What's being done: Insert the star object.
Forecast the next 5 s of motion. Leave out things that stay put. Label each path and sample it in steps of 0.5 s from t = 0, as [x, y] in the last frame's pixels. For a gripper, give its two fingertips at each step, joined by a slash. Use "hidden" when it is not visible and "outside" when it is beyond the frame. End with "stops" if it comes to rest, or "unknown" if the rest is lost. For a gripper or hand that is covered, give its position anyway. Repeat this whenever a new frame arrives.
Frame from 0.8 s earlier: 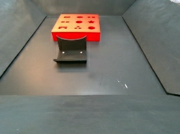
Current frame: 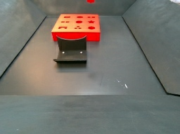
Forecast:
red star peg: [91, 1] [85, 5] [86, 6] [89, 8] [90, 9] [90, 10] [91, 11] [91, 12] [92, 14] [92, 18] [93, 21]
robot gripper: outside outside [82, 0]/[90, 1] [85, 4]/[93, 5] [85, 5]/[93, 6] [86, 6]/[94, 7] [86, 7]/[94, 9] [87, 8]/[95, 10] [87, 10]/[95, 11] [88, 14]/[95, 16] [88, 18]/[96, 20]

